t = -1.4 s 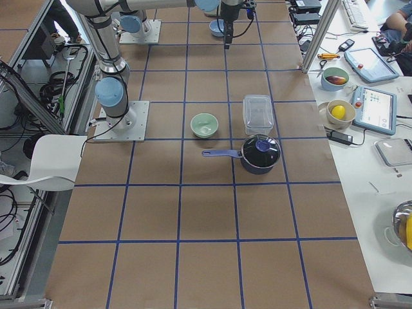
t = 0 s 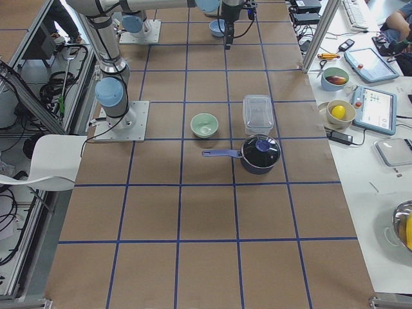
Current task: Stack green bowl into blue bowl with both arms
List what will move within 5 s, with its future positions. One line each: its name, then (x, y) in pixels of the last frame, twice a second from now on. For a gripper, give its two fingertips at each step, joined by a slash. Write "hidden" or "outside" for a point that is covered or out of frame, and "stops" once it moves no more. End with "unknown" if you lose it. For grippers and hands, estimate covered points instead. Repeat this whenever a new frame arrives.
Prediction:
blue bowl: (219, 28) (219, 28) (219, 28) (219, 30) (220, 42) (221, 54) (222, 61) stops
left gripper: (227, 50)/(228, 47) (227, 50)/(228, 47) (227, 50)/(227, 47) (227, 51)/(227, 48) (226, 56)/(227, 53) (226, 62)/(227, 59) (220, 87)/(223, 83) (214, 116)/(217, 111) (209, 134)/(211, 130) (208, 136)/(210, 132) (207, 137)/(209, 134)
right gripper: outside outside outside (222, 36)/(222, 33) (223, 47)/(223, 44) (224, 58)/(224, 56) outside outside (238, 30)/(238, 26) outside outside

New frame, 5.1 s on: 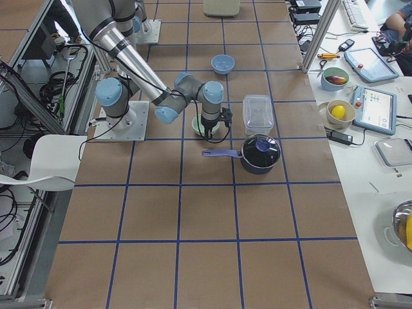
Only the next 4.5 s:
green bowl: (205, 125) (219, 88) (222, 70) (223, 55) (223, 58) (223, 60) stops
left gripper: (207, 137)/(209, 135) (220, 102)/(222, 100) (225, 80)/(226, 77) (228, 59)/(228, 57) (229, 60)/(229, 57) (229, 59)/(230, 56) (230, 58)/(230, 54) (228, 56)/(229, 52) (226, 53)/(226, 50) (224, 52)/(225, 48)

